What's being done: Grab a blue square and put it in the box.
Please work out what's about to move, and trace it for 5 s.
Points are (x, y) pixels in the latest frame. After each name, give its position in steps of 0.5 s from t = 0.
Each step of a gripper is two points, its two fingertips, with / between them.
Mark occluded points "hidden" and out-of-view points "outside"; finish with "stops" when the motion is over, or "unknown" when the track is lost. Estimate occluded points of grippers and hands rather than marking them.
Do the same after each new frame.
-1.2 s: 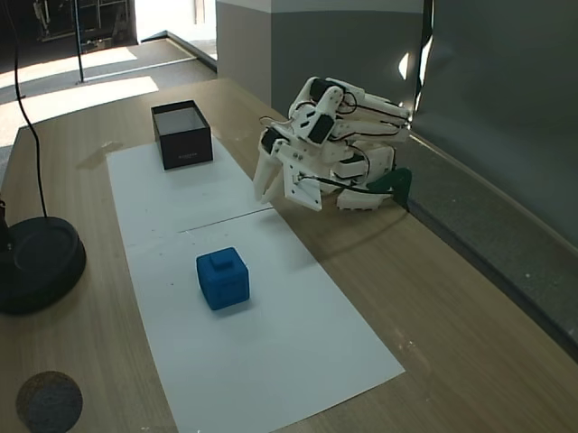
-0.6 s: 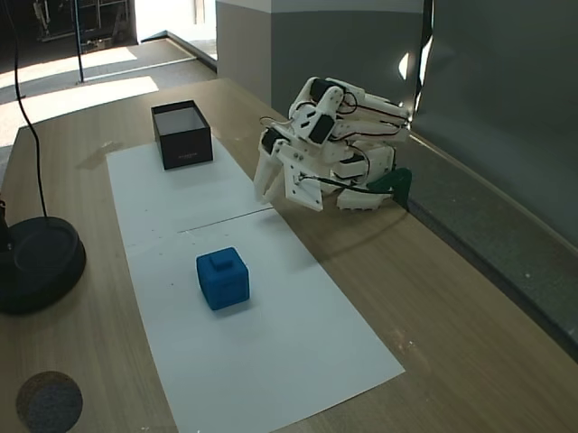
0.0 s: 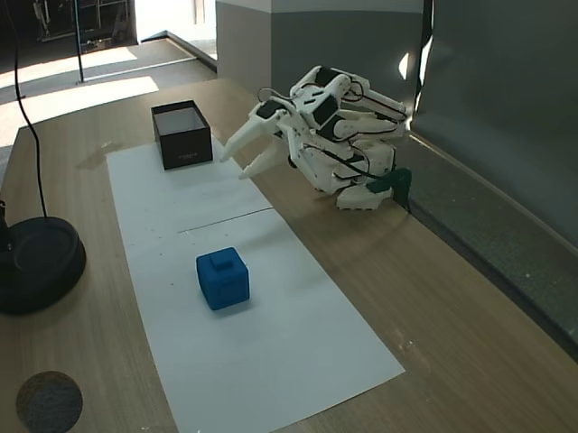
blue cube: (223, 278) (223, 278) (223, 278) (223, 278) (224, 274) (192, 186) (157, 66) (181, 89) (182, 127) (181, 138) (181, 138)
gripper: (237, 177)/(223, 163) (270, 154)/(238, 144) (271, 212)/(230, 245) (256, 253)/(213, 294) (241, 263)/(205, 294) (220, 243)/(196, 257) (169, 60)/(150, 49) (189, 100)/(173, 93) (188, 112)/(162, 101) (158, 56)/(154, 53) (251, 35)/(251, 35)

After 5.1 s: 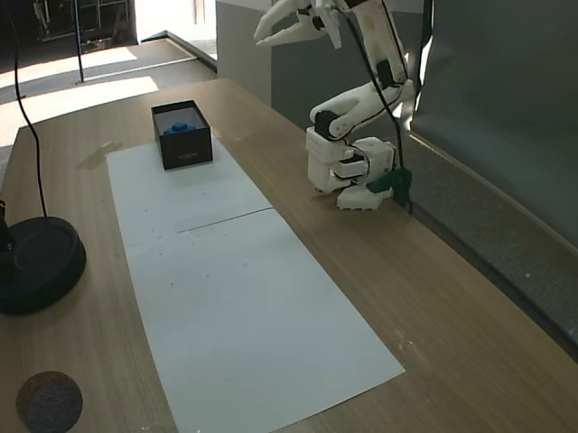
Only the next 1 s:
gripper: (254, 44)/(254, 44) (241, 94)/(241, 94) (225, 177)/(225, 177)

